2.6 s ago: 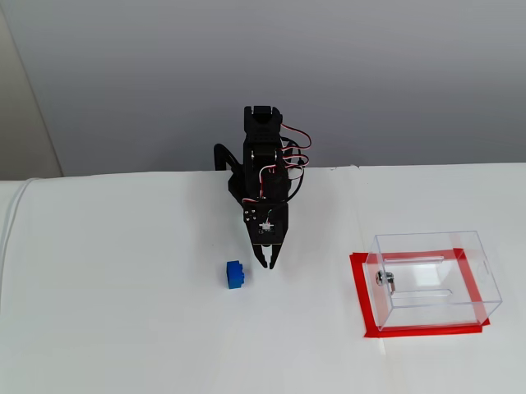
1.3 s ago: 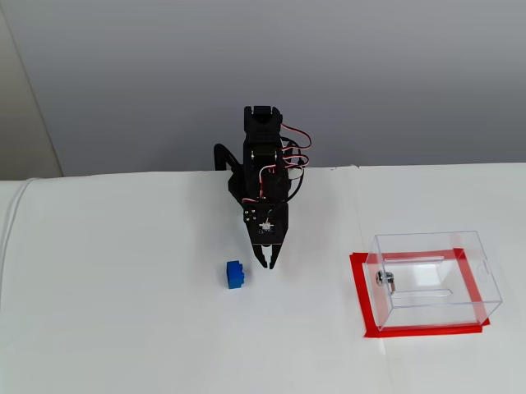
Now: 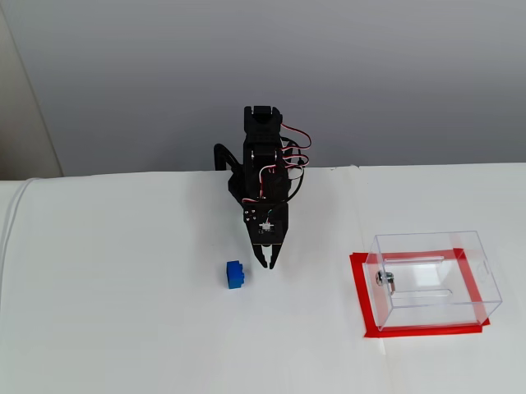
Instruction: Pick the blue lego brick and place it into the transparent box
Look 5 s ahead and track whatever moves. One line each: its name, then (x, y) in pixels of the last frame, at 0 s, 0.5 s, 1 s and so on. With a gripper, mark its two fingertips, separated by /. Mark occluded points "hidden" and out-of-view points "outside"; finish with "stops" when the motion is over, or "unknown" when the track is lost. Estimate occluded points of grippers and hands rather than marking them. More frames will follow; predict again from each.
black robot gripper: (265, 267)/(271, 268) (265, 267)/(271, 268) (265, 267)/(271, 268) (265, 267)/(271, 268) (265, 267)/(271, 268) (267, 266)/(272, 267) (270, 264)/(276, 265) (267, 263)/(272, 265) (262, 263)/(267, 265) (262, 261)/(268, 263) (262, 250)/(267, 251)

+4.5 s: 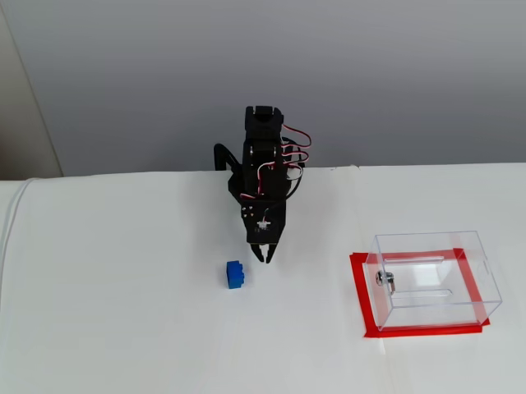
black robot gripper: (262, 261)/(268, 263) (262, 250)/(267, 251) (242, 249)/(246, 252) (221, 249)/(225, 252) (220, 257)/(234, 259) (218, 264)/(242, 266) (217, 269)/(246, 270) (217, 271)/(247, 272) (216, 273)/(248, 274) (217, 276)/(248, 277) (221, 277)/(248, 279)

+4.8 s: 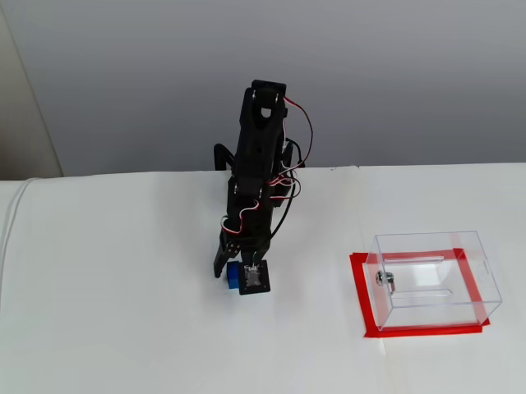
blue lego brick: (235, 274) (240, 274) (244, 274) (262, 266) (305, 251) (368, 238) (398, 243) (402, 260) (410, 273) (424, 279) (438, 286)
black robot gripper: (217, 277)/(248, 279) (227, 277)/(249, 279) (235, 275)/(251, 277) (254, 272)/(271, 268) (298, 261)/(313, 251) (361, 248)/(374, 235) (396, 249)/(407, 235) (406, 258)/(418, 242) (409, 261)/(421, 247) (404, 253)/(412, 245) (398, 246)/(404, 244)

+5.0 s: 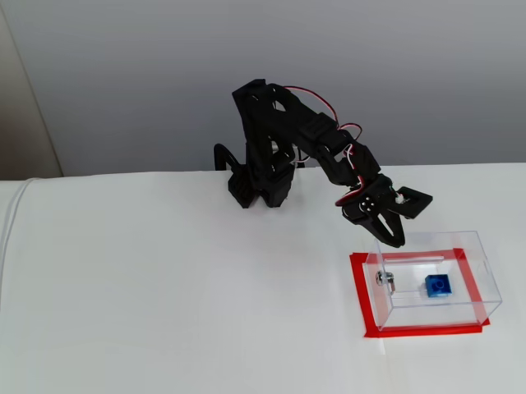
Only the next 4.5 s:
black robot gripper: (398, 246)/(404, 244) (353, 254)/(358, 252) (307, 261)/(313, 261) (262, 268)/(268, 269) stops

